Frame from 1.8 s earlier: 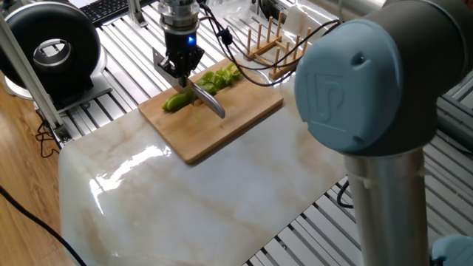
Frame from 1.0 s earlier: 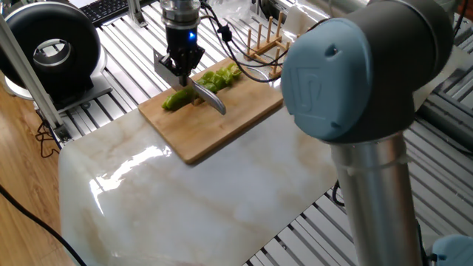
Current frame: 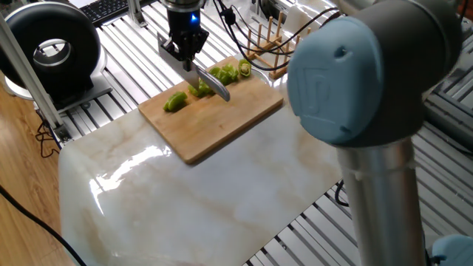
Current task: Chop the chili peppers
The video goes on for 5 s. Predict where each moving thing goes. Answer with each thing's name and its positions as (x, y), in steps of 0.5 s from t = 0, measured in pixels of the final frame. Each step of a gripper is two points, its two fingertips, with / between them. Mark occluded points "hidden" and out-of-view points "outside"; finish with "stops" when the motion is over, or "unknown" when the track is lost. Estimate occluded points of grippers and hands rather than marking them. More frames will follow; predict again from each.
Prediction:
steel cleaver knife: (191, 69) (182, 75) (177, 80) (177, 83) (177, 84) (177, 84) (176, 84) (176, 85) (176, 87) stops
gripper: (187, 71)/(188, 71) (178, 74)/(178, 74) (172, 81)/(173, 81) (172, 84)/(172, 84) (172, 85)/(172, 85) (172, 85)/(173, 85) (171, 85)/(172, 84) (171, 86)/(172, 85) stops

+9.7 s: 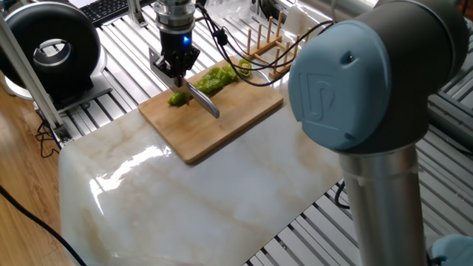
steel cleaver knife: (182, 84) (181, 82) (180, 84) (182, 84) (185, 87) (185, 89) (184, 88) (184, 86) (175, 79) (165, 73) (157, 71)
gripper: (176, 86)/(176, 86) (176, 84)/(177, 84) (176, 87)/(176, 86) (179, 86)/(179, 86) (182, 89)/(183, 88) (183, 92)/(184, 91) (181, 90)/(182, 89) (181, 86)/(182, 85) (172, 79)/(172, 79) (160, 71)/(160, 71) (152, 66)/(153, 66)

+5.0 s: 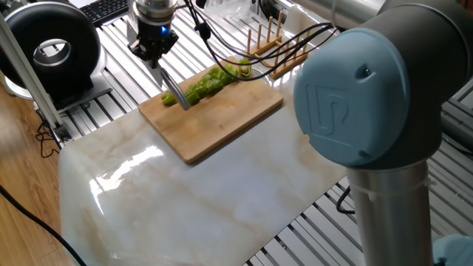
steel cleaver knife: (157, 71) (159, 76) (161, 79) (163, 80) (161, 81) (158, 84) (165, 87) (165, 84) (164, 80) (169, 71) (180, 62)
gripper: (152, 67)/(153, 67) (154, 74)/(154, 74) (157, 78)/(158, 78) (160, 79)/(161, 79) (155, 80)/(155, 80) (155, 84)/(156, 83) (161, 87)/(162, 87) (161, 83)/(162, 83) (158, 78)/(158, 78) (160, 73)/(161, 72) (173, 59)/(173, 58)

